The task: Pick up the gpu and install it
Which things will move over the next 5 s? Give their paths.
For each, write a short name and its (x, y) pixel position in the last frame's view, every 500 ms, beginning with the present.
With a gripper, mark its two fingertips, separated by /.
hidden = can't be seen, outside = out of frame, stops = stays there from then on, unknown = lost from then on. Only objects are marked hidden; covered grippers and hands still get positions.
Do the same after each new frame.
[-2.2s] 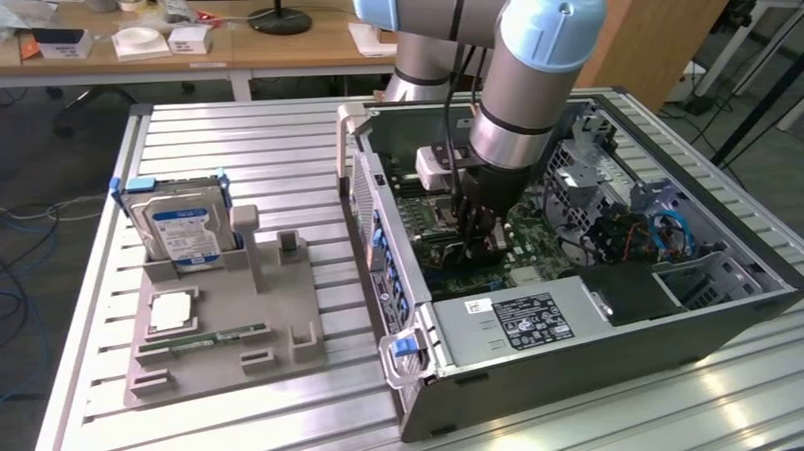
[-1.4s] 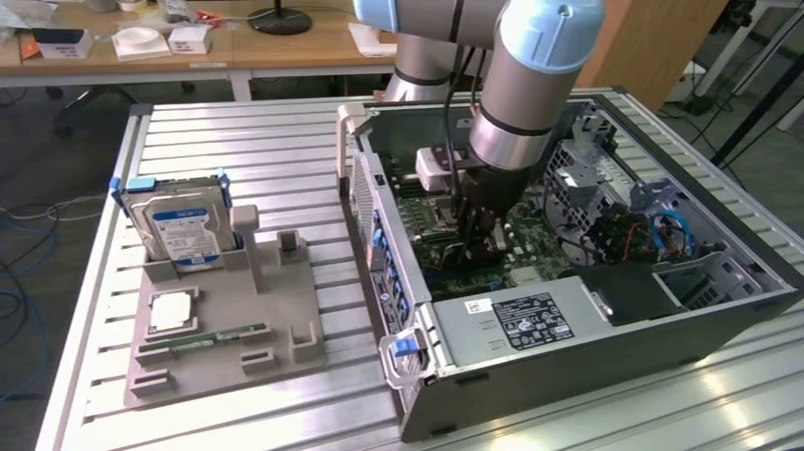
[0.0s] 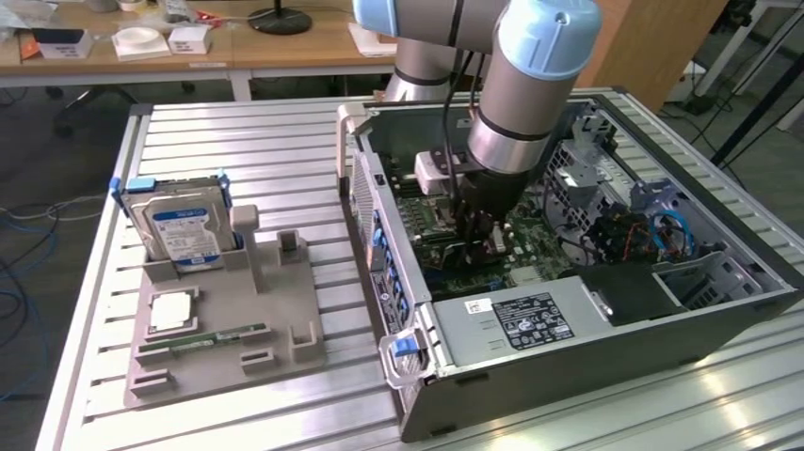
gripper: (455, 249)/(460, 263) (453, 243)/(463, 268) (456, 235)/(466, 260) (459, 224)/(470, 249) (461, 220)/(471, 243) (464, 227)/(468, 237) (466, 232)/(466, 232) stops

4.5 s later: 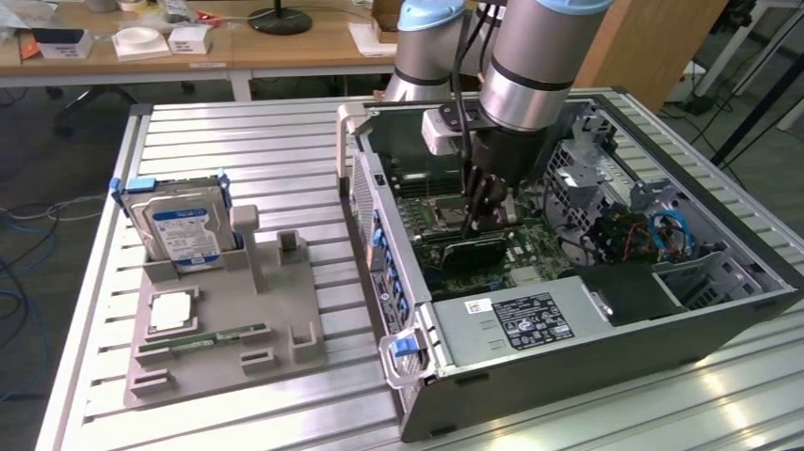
gripper: (465, 232)/(466, 232) (464, 236)/(464, 236) (463, 240)/(463, 240) (462, 241)/(463, 241) (462, 243)/(462, 243) (464, 235)/(464, 236) (462, 228)/(462, 229) (451, 227)/(451, 227) (436, 228)/(436, 228) (427, 225)/(427, 226) (411, 226)/(411, 227)

